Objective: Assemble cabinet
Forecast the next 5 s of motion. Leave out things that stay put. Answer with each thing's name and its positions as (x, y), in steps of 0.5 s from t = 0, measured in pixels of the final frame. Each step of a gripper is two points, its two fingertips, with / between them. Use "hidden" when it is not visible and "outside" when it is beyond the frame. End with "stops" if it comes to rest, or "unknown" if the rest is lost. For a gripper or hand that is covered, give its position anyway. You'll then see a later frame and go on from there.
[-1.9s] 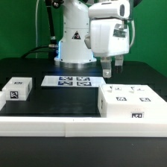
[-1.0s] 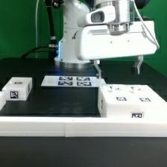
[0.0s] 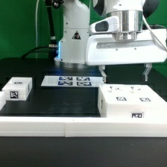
white two-door cabinet body: (130, 102) (130, 102) (130, 102) (130, 102) (130, 102) (130, 102) (130, 102) (130, 102) (129, 101) (130, 96) (130, 94)
gripper: (110, 83)/(141, 81) (111, 86)/(142, 85) (108, 89)/(139, 89) (102, 94)/(133, 95) (103, 99)/(133, 99) (103, 99)/(133, 100) (104, 100)/(135, 100) (112, 100)/(126, 100) (115, 100)/(123, 100) (120, 90)/(121, 90) (123, 80)/(123, 80)

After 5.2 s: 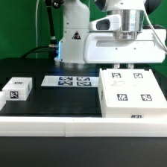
white two-door cabinet body: (130, 94) (131, 93) (131, 92) (130, 90) (130, 91) (129, 97) (128, 101) stops
gripper: (122, 81)/(123, 81) (123, 75)/(123, 75) (123, 74)/(123, 74) (123, 66)/(123, 66) (122, 67)/(122, 67) (124, 62)/(124, 62) (118, 62)/(130, 62) (112, 74)/(141, 74) (109, 78)/(139, 78) (107, 85)/(137, 85) (107, 90)/(137, 90)

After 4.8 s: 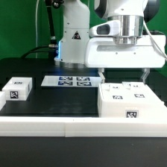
white two-door cabinet body: (128, 101) (128, 101) (127, 101) (127, 101) (126, 101) (126, 101) (127, 97) (130, 86) (127, 91) (126, 90) (129, 85)
gripper: (107, 85)/(138, 85) (108, 98)/(137, 98) (106, 99)/(135, 99) (99, 100)/(128, 100) (104, 100)/(124, 100) (109, 100)/(117, 100) (111, 93)/(119, 93) (114, 73)/(123, 73) (112, 77)/(120, 77) (112, 77)/(120, 77) (114, 68)/(123, 67)

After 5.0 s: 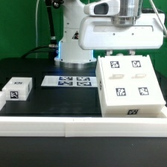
white two-door cabinet body: (129, 85) (128, 86) (130, 85) (129, 85) (129, 86) (131, 89) (132, 92) stops
gripper: (114, 68)/(123, 67) (114, 68)/(122, 68) (117, 63)/(125, 63) (116, 60)/(123, 60) (118, 59)/(124, 59) (122, 52)/(127, 52) (124, 54)/(127, 54) (110, 54)/(140, 53) (98, 60)/(131, 59) (79, 67)/(111, 67) (56, 69)/(87, 69)

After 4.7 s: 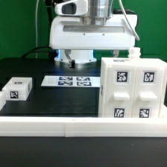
white cabinet top block: (17, 88) (17, 88) (17, 88) (17, 88) (17, 88) (17, 89) (26, 79) (44, 63) (77, 40) (79, 42) (102, 36)
gripper: (76, 67)/(108, 67) (35, 71)/(66, 72) (12, 75)/(43, 75) (3, 77)/(33, 78) (1, 82)/(31, 83) (3, 87)/(28, 88) (6, 87)/(26, 88) (30, 62)/(52, 63) (65, 39)/(89, 41) (69, 40)/(94, 41) (96, 32)/(124, 34)

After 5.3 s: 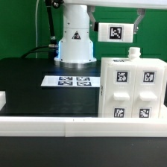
white cabinet top block: (116, 32) (124, 36) (136, 42) (136, 43) (136, 45) (136, 47) (135, 49) (135, 49) (130, 48) (133, 49) (135, 49)
gripper: (99, 31)/(128, 33) (106, 34)/(135, 36) (117, 39)/(146, 41) (118, 39)/(147, 41) (120, 40)/(149, 42) (117, 48)/(145, 49) (118, 48)/(146, 50) (118, 48)/(146, 50) (119, 48)/(147, 50) (126, 48)/(150, 51) (130, 48)/(148, 51)

